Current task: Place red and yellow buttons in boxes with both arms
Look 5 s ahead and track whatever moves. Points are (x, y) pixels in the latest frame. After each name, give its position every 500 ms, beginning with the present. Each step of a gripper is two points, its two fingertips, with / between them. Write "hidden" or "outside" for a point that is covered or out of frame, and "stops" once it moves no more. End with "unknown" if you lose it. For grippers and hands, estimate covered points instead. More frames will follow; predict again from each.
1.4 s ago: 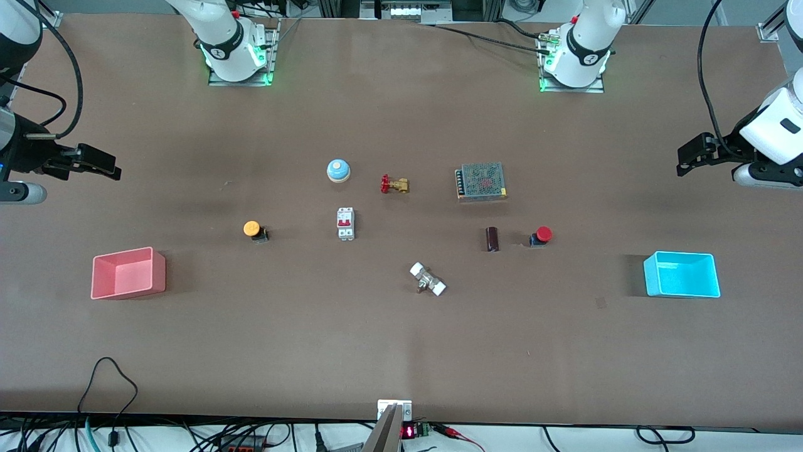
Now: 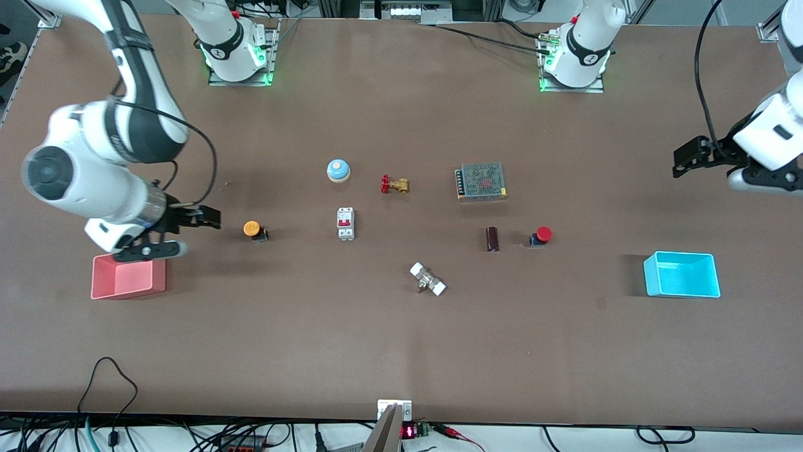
yellow push button: (256, 231) (256, 231) (256, 231) (256, 231) (256, 231) (209, 235) (155, 239) (117, 257) (120, 267) (124, 271) (127, 274)
red push button: (540, 236) (540, 236) (540, 236) (540, 236) hidden hidden hidden hidden (694, 270) (686, 269) (679, 267)
robot's left gripper: (675, 174)/(725, 179) (614, 183)/(656, 192) (555, 215)/(593, 221) (528, 228)/(561, 232) (524, 234)/(557, 236) (529, 237)/(546, 238) (546, 238)/(562, 238) (626, 249)/(644, 250) (684, 268)/(701, 270) (670, 270)/(687, 272) (667, 269)/(685, 271)
robot's right gripper: (181, 230)/(219, 226) (226, 234)/(260, 230) (235, 238)/(268, 233) (241, 237)/(271, 232) (251, 237)/(263, 235) (242, 242)/(255, 239) (147, 245)/(162, 242) (106, 263)/(121, 260) (108, 275)/(123, 272) (118, 282)/(132, 279) (120, 280)/(133, 278)

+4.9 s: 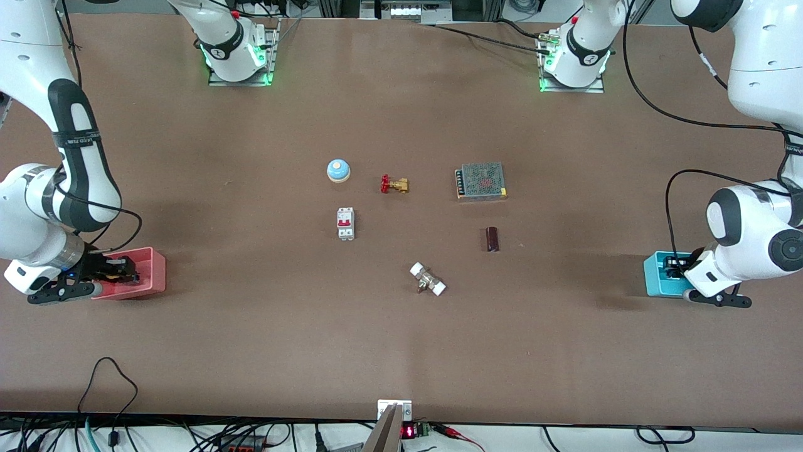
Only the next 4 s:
robot's left gripper: (668, 269)/(684, 271) (663, 268)/(694, 273) (664, 268)/(700, 273) (685, 253)/(726, 259) (670, 224)/(714, 231) (662, 202)/(710, 210) (658, 193)/(707, 203) (684, 170)/(734, 175) (678, 161)/(728, 168)
robot's right gripper: (117, 280)/(131, 278) (123, 280)/(136, 278) (123, 280)/(139, 277) (112, 281)/(145, 275) (84, 265)/(123, 257) (58, 214)/(107, 202) (88, 177)/(139, 167) (92, 162)/(142, 152) (92, 160)/(142, 153)

